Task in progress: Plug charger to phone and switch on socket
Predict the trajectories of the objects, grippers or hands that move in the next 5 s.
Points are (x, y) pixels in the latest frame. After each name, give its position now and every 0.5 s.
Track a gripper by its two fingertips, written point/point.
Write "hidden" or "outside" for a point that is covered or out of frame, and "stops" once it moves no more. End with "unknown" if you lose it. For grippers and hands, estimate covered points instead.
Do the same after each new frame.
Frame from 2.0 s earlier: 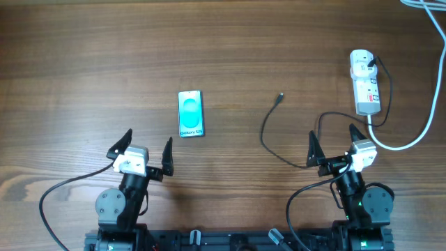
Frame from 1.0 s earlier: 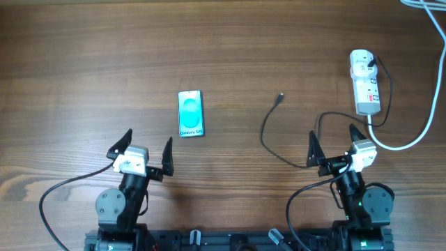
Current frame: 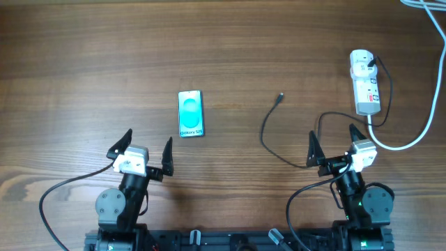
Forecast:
robot's left gripper: (132, 130)/(169, 138) (132, 130)/(169, 138) (132, 130)/(169, 138) (133, 122)/(170, 129) (144, 92)/(179, 96) (159, 85)/(192, 84) (167, 100)/(198, 92) (175, 109)/(205, 105) (176, 110)/(205, 108) (177, 118)/(207, 117) (179, 114)/(206, 112)
robot's right gripper: (312, 132)/(349, 125) (312, 132)/(349, 125) (312, 131)/(348, 125) (303, 129)/(338, 120) (303, 120)/(337, 114) (299, 107)/(332, 103) (295, 107)/(326, 105) (294, 109)/(325, 108) stops

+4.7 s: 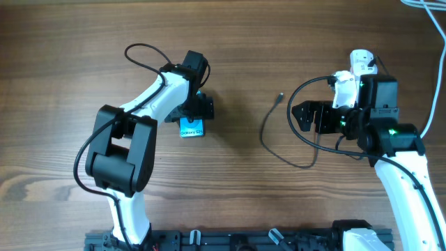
Galaxy S25 phone with blue screen: (192, 114) (193, 114) (192, 115) (189, 112) (186, 106) (193, 101) (204, 94) (213, 85) (215, 82) (215, 82) (215, 86)
robot's left gripper: (177, 119)/(207, 118) (180, 113)/(205, 112) (182, 114)/(203, 112) (181, 114)/(201, 113) (179, 106)/(196, 98) (188, 102)/(202, 90) (201, 101)/(211, 84) (211, 91)/(215, 69) (213, 88)/(215, 66) (213, 88)/(215, 66) (211, 96)/(217, 76)
robot's right gripper: (294, 110)/(324, 109) (294, 110)/(324, 110) (294, 111)/(324, 110) (294, 111)/(324, 110) (294, 109)/(324, 109) (294, 108)/(324, 110) (294, 107)/(324, 111) (294, 107)/(324, 111) (294, 107)/(324, 111) (294, 107)/(324, 111) (282, 96)/(307, 99)

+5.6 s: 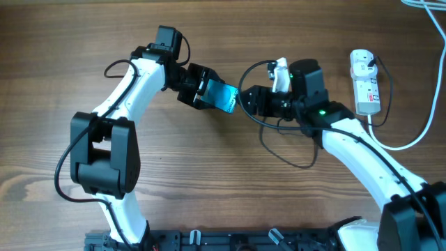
Galaxy S25 phone with blue screen: (216, 94) (227, 100) (237, 106) (256, 81) (270, 59) (264, 59) (260, 61) (255, 62) (254, 61) (244, 66) (240, 66)
robot's left gripper: (215, 104)/(223, 85) (224, 109)/(233, 90) (233, 98)/(233, 98) (244, 67)/(247, 61) (251, 67)/(256, 52) (259, 69)/(263, 57) (257, 64)/(259, 55) (257, 60)/(258, 59) (256, 59)/(256, 58) (242, 62)/(243, 61) (241, 63)/(241, 62)
robot's right gripper: (236, 98)/(250, 100) (230, 99)/(241, 101) (236, 104)/(237, 104) (271, 67)/(271, 68) (274, 58)/(274, 59) (265, 60)/(265, 60) (260, 64)/(260, 65) (261, 63)/(261, 64) (262, 59)/(260, 77) (260, 76)/(272, 89) (271, 91)/(286, 99)

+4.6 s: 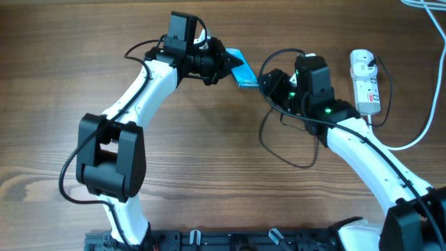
Galaxy S25 phone with blue screen: (242, 68) (239, 66) (212, 55) (211, 56) (209, 56) (209, 56) (209, 56) (210, 56) (216, 51) (225, 42) (231, 43)
black charger cable plug: hidden (279, 98) (280, 99) (284, 101) (288, 102) (285, 97) (277, 87) (269, 81) (256, 87) (243, 84) (236, 81)
robot's left gripper: (242, 64)/(242, 63) (239, 62)/(240, 61) (208, 51)/(209, 51) (207, 52)/(207, 51) (207, 52)/(207, 52) (207, 52)/(207, 52) (207, 52)/(207, 52) (210, 53)/(210, 52) (218, 48)/(218, 47) (231, 35)/(231, 34) (236, 39)/(236, 38)
robot's right gripper: (259, 80)/(274, 90) (270, 85)/(284, 92) (273, 98)/(283, 104) (276, 97)/(276, 97) (291, 99)/(292, 99) (285, 105)/(290, 106) (281, 104)/(281, 104) (267, 87)/(268, 87) (254, 94)/(254, 93) (237, 92)/(237, 92) (235, 84)/(235, 84)

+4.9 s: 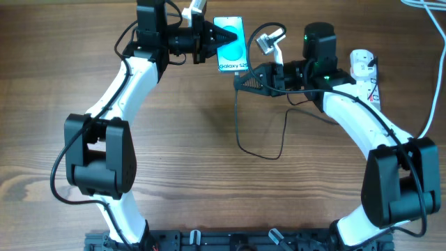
Galaxy S25 phone with blue screen: (231, 44) (231, 38) (231, 37) (232, 37) (233, 38) (234, 38) (234, 37) (235, 36) stops
robot's left gripper: (236, 39)/(236, 38) (236, 33)/(237, 32) (237, 30)/(237, 29) (237, 31)/(237, 30) (239, 32)/(239, 32) (240, 32)/(240, 32) (240, 32)/(240, 32) (240, 31)/(240, 31) (242, 30)/(242, 30) stops
robot's right gripper: (235, 85)/(235, 85) (234, 85)/(234, 85) (234, 86)/(234, 86) (234, 84)/(234, 84) (234, 84)/(234, 84) (234, 84)/(234, 84) (234, 83)/(234, 82) (237, 80)/(237, 80) (239, 79)/(239, 79) stops

